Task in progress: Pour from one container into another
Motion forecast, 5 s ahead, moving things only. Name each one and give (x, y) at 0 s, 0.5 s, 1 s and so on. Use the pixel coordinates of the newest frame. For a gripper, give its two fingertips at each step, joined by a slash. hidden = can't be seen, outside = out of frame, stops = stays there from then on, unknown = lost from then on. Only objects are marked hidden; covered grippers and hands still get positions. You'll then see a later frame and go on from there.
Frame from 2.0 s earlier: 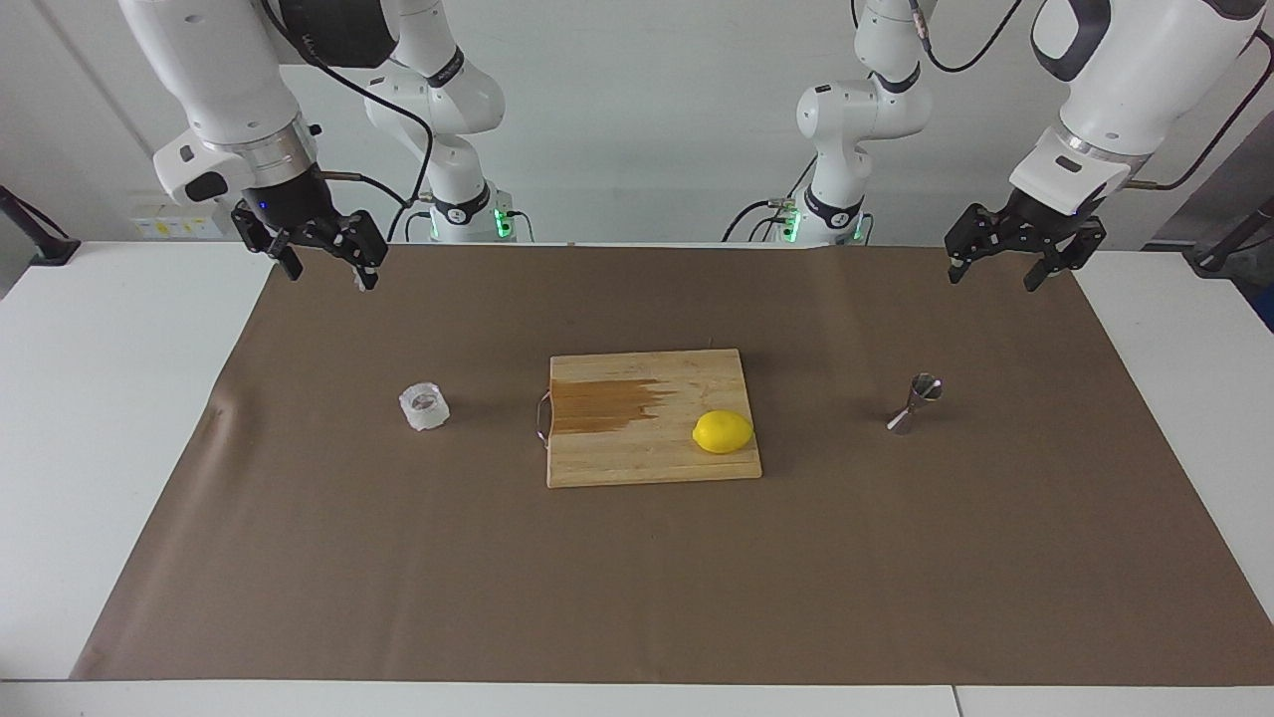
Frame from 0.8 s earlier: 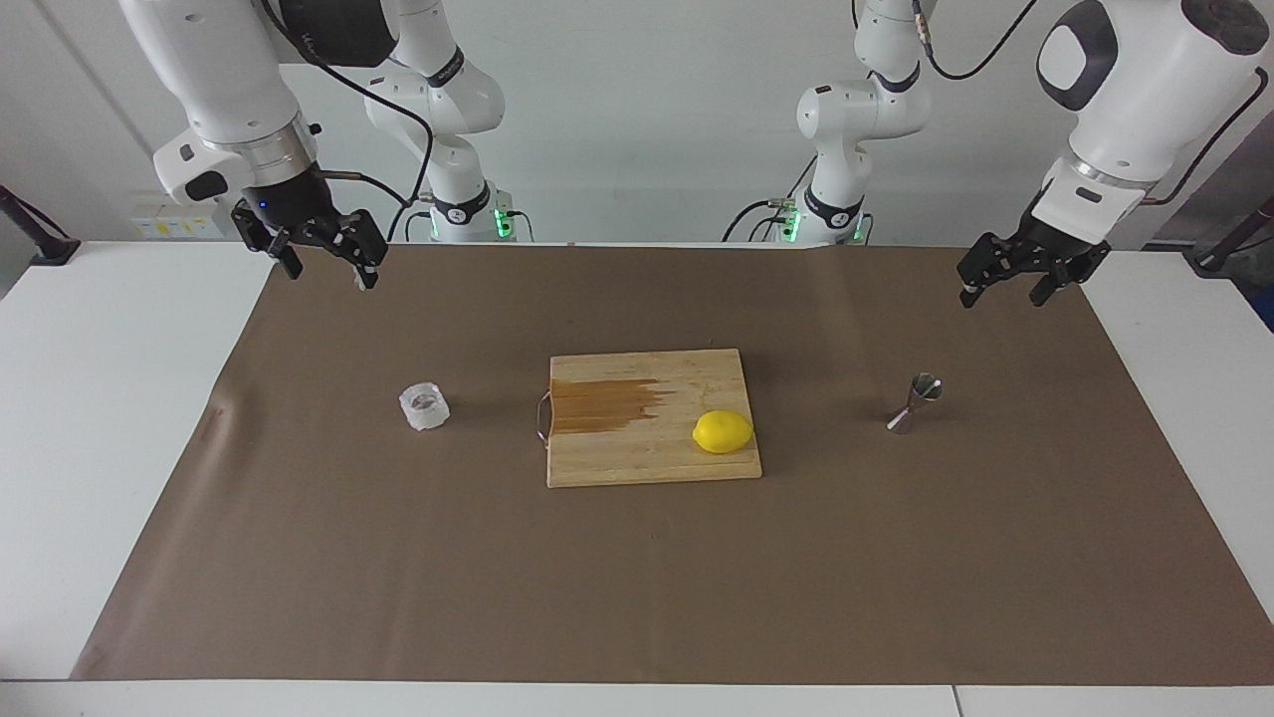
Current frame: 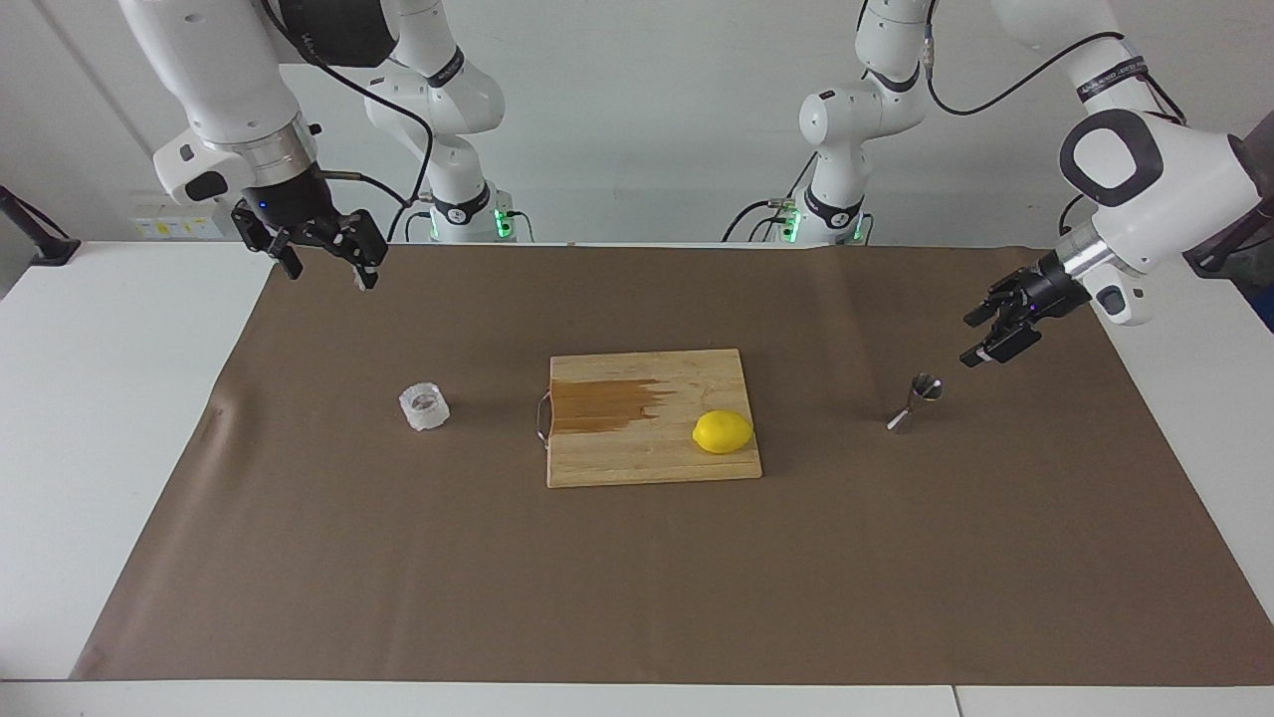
metal jigger: (914, 404) (914, 404) (914, 404) (914, 404) (914, 404) (914, 404) (914, 404) (917, 405) (898, 404) (799, 384) (699, 377)
robot's left gripper: (967, 360)/(971, 324) (965, 391)/(926, 349) (963, 392)/(914, 354) (950, 404)/(903, 370) (950, 404)/(908, 375) (948, 405)/(907, 375) (943, 404)/(911, 381) (942, 404)/(915, 386) (932, 401)/(906, 378) (828, 379)/(802, 352) (709, 358)/(682, 334)

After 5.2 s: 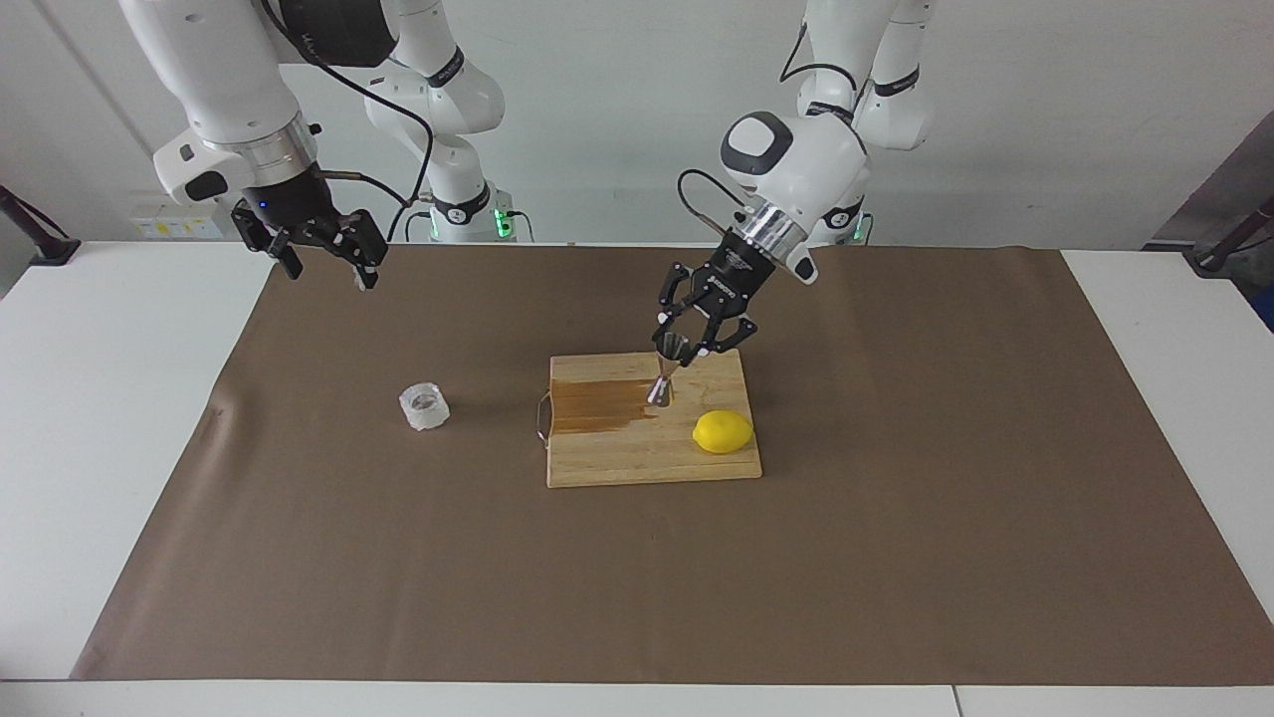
metal jigger: (665, 374) (631, 384) (612, 388) stops
robot's left gripper: (685, 364)/(659, 341) (645, 376)/(619, 356) (622, 384)/(598, 365) (623, 388)/(598, 368) (638, 377)/(593, 341) (716, 378)/(669, 339) (794, 404)/(774, 369) (828, 407)/(853, 385) (876, 382)/(935, 381) (942, 317)/(1008, 320) (959, 313)/(1025, 314)
robot's right gripper: (299, 273)/(369, 282) (299, 273)/(369, 282) (290, 272)/(361, 280) (291, 279)/(366, 269) (312, 302)/(376, 269) (347, 337)/(386, 291) (382, 354)/(407, 307) (394, 390)/(404, 345) (405, 417)/(410, 373) (418, 423)/(423, 380) (428, 425)/(432, 387)

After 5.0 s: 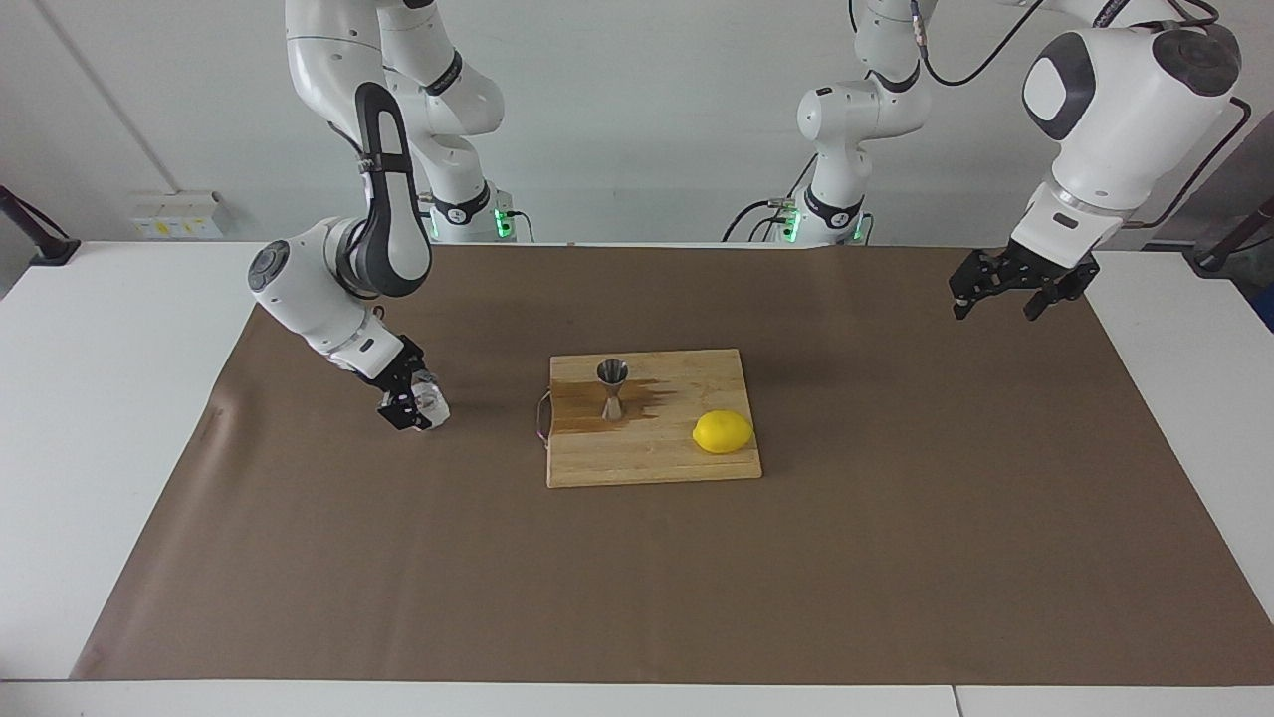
small translucent cup: (424, 406) (430, 402) (477, 390) (505, 381) (539, 361) (563, 357) (574, 359) stops
robot's right gripper: (428, 425)/(432, 386) (436, 421)/(440, 399) (482, 412)/(488, 388) (505, 403)/(515, 378) (533, 384)/(545, 360) (553, 376)/(563, 353) (575, 384)/(579, 361) stops

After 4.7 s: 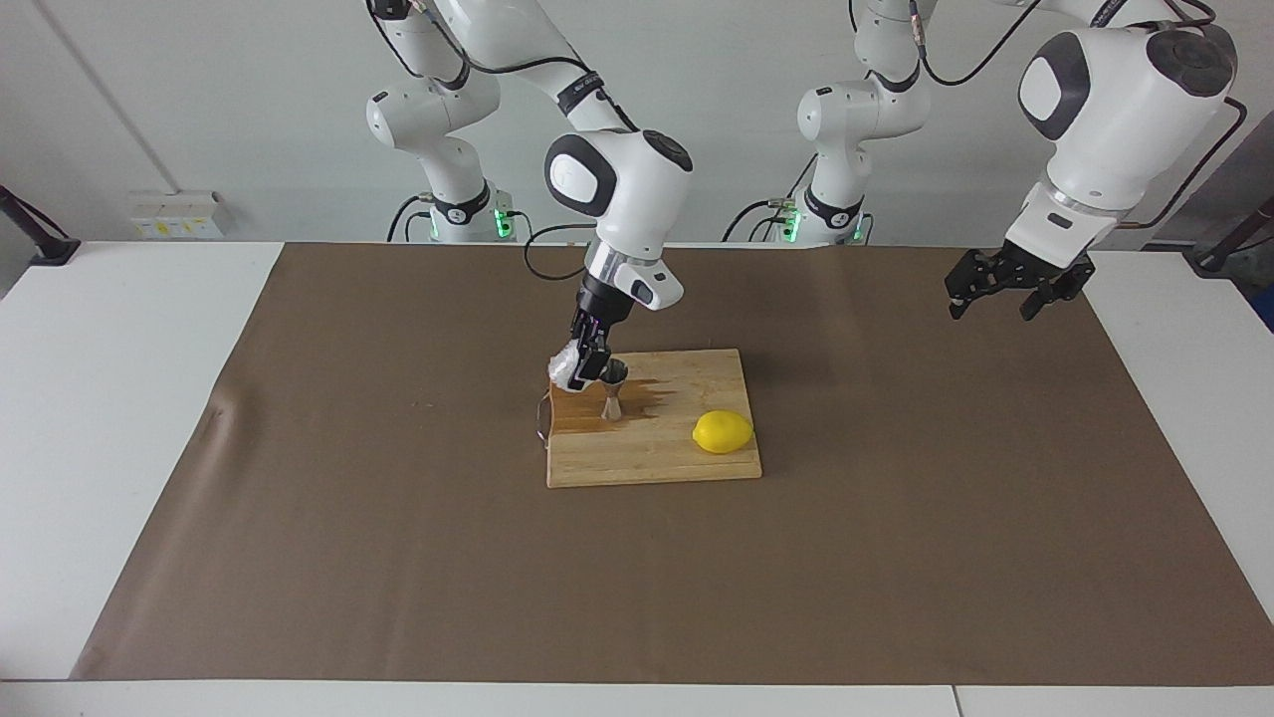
small translucent cup: (575, 366) (575, 366) (583, 361) (581, 359) (585, 355) (585, 354) (585, 354) (582, 354) (576, 359) (540, 380) (492, 396)
robot's right gripper: (574, 388)/(572, 369) (575, 389)/(571, 370) (584, 384)/(579, 367) (583, 381)/(577, 365) (587, 376)/(580, 361) (588, 376)/(580, 362) (586, 376)/(579, 362) (585, 375)/(582, 360) (575, 379)/(578, 362) (546, 402)/(549, 380) (493, 418)/(497, 392)

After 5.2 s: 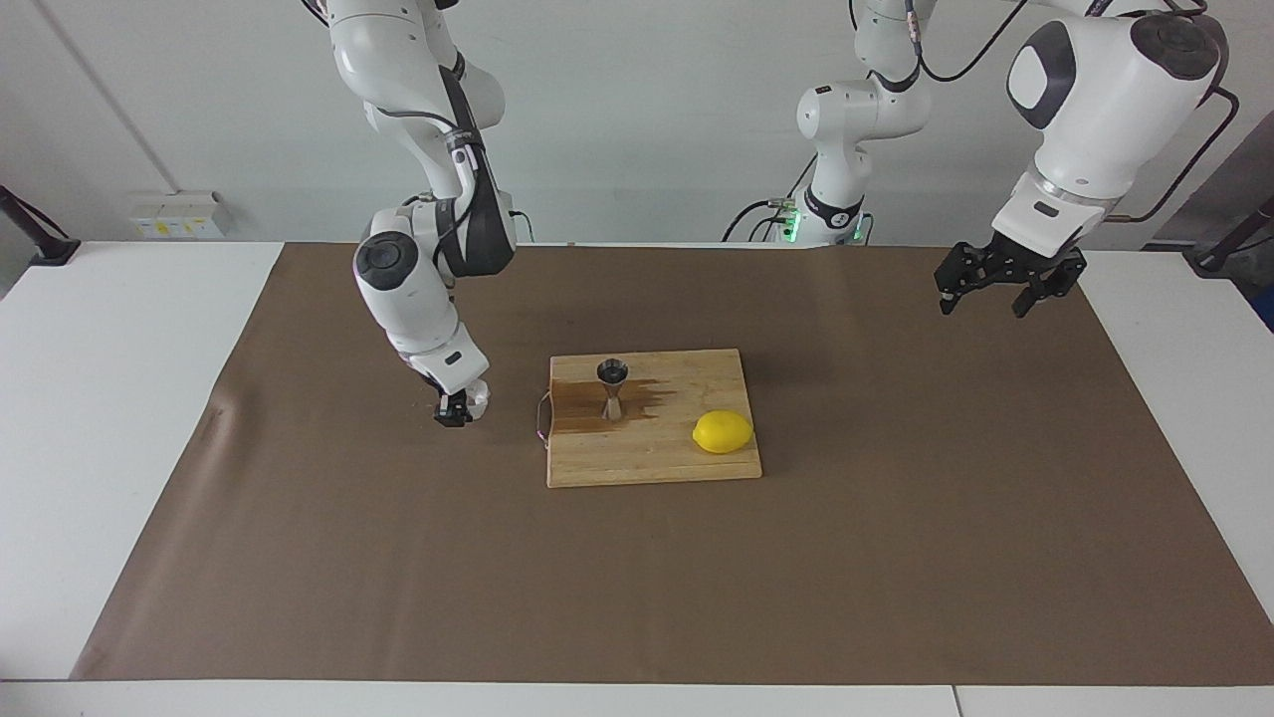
small translucent cup: (464, 400) (424, 398) (414, 406) stops
robot's right gripper: (466, 420)/(471, 394) (429, 419)/(433, 395) (420, 424)/(426, 382) (396, 424)/(415, 376) (357, 424)/(409, 382) (313, 407)/(393, 379) (271, 364)/(349, 360) (253, 266)/(324, 273) (257, 255)/(328, 268) (275, 251)/(347, 262) (278, 240)/(348, 252)

